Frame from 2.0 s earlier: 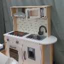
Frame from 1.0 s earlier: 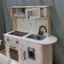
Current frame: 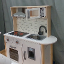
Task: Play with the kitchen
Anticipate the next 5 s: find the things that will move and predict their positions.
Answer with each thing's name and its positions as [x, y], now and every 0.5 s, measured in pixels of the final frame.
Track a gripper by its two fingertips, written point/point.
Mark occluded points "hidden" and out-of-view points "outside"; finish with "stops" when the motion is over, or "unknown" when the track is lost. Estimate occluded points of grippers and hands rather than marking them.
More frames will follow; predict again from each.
gripper: outside/[0, 32] outside outside outside outside outside/[3, 18] [4, 7]/[7, 15] [9, 6]/[11, 14] [13, 7]/[16, 15] [17, 7]/[19, 15] [21, 8]/[23, 16]

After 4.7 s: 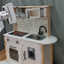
gripper: [18, 7]/[20, 15] [22, 8]/[24, 16] [25, 9]/[27, 17] [26, 13]/[26, 13] [28, 13]/[28, 13] [30, 13]/[30, 13] [33, 16]/[33, 16] [34, 17]/[34, 17] [33, 16]/[33, 16] [30, 15]/[30, 15] [29, 14]/[29, 14]

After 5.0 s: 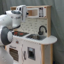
white toy microwave door: [35, 13] [35, 13] [35, 12] [36, 12] [36, 12] stops
gripper: [29, 14]/[29, 14] [27, 13]/[27, 13] [27, 13]/[27, 13] [29, 13]/[29, 13] [29, 12]/[29, 12] [27, 9]/[27, 9] [25, 6]/[26, 11] [24, 6]/[25, 12] [22, 8]/[22, 15] [19, 10]/[20, 17] [16, 13]/[16, 20]

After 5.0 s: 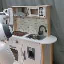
gripper: [16, 13]/[16, 20] [13, 16]/[14, 22] [11, 17]/[12, 23] [13, 20]/[14, 26] [20, 20]/[20, 26] [23, 22]/[22, 28] [25, 22]/[24, 28] [28, 23]/[25, 29] [30, 24]/[26, 29] [30, 25]/[26, 30] [31, 26]/[27, 30]

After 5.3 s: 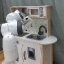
small steel pot: [35, 37] [35, 37] [35, 37] [35, 37] [35, 37] [35, 37] [35, 34] [32, 30] [26, 27] hidden hidden
gripper: [32, 27]/[27, 30] [33, 30]/[27, 33] [34, 34]/[28, 36] [35, 35]/[29, 37] [35, 38]/[30, 39] [34, 38]/[31, 39] [31, 36]/[31, 36] [29, 32]/[29, 32] [23, 28]/[23, 28] [18, 28]/[18, 28] [16, 29]/[16, 29]

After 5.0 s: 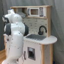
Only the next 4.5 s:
gripper: [16, 29]/[16, 29] [14, 29]/[14, 29] [13, 30]/[13, 30] [13, 30]/[13, 30] [13, 31]/[13, 31] [12, 31]/[12, 31] [13, 31]/[13, 31] [15, 30]/[11, 32] [13, 27]/[8, 29] [10, 23]/[5, 26]

